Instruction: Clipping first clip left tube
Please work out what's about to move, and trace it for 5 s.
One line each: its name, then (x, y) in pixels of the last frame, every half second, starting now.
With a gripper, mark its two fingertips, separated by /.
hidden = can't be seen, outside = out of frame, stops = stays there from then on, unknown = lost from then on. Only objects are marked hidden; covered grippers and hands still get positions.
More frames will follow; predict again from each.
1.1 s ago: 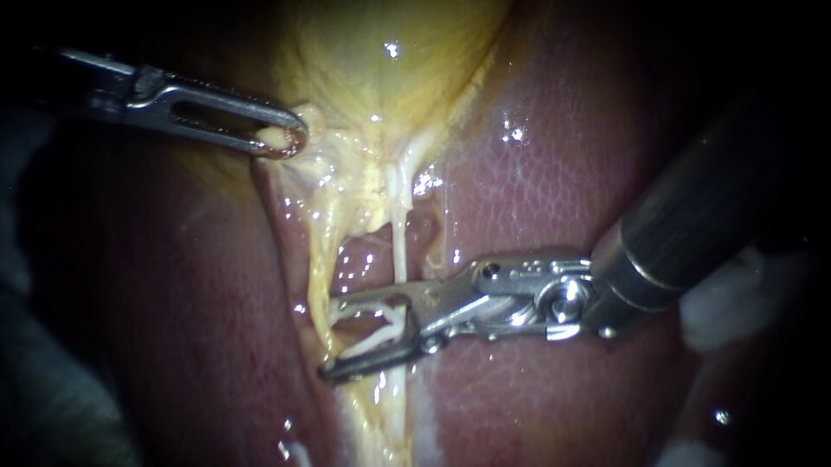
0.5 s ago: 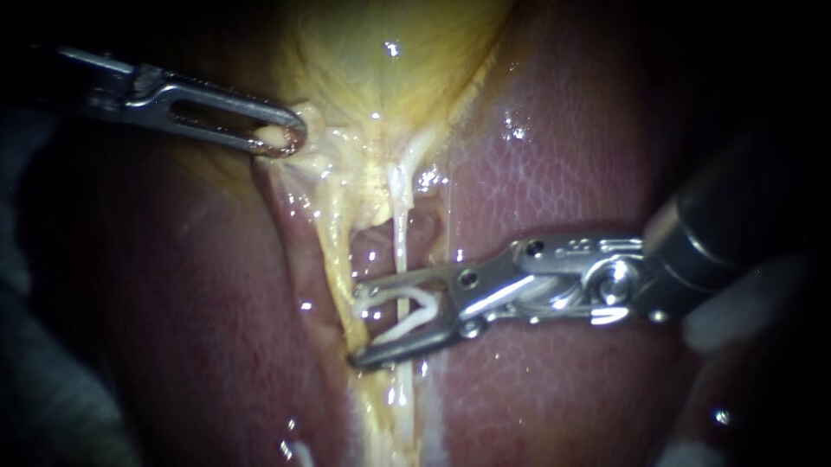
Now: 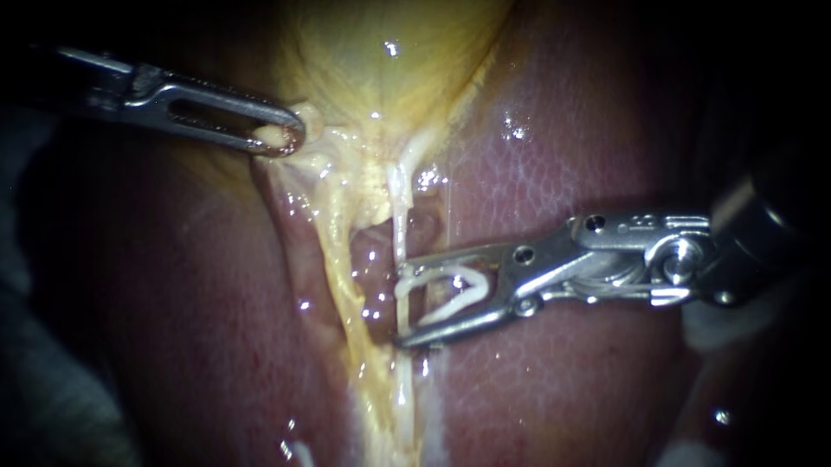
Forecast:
white surgical clip: (445, 296) (454, 298) (460, 300) (432, 296) (418, 299) (407, 302) (380, 310) (358, 322) (341, 334) (340, 342) (339, 350)
right gripper: (399, 270)/(396, 342) (405, 273)/(405, 346) (412, 278)/(415, 349) (390, 274)/(388, 332) (379, 281)/(376, 336) (368, 286)/(365, 339) (339, 297)/(333, 345) (317, 306)/(311, 359) (300, 316)/(294, 373) (296, 331)/(292, 374) (292, 346)/(290, 375)

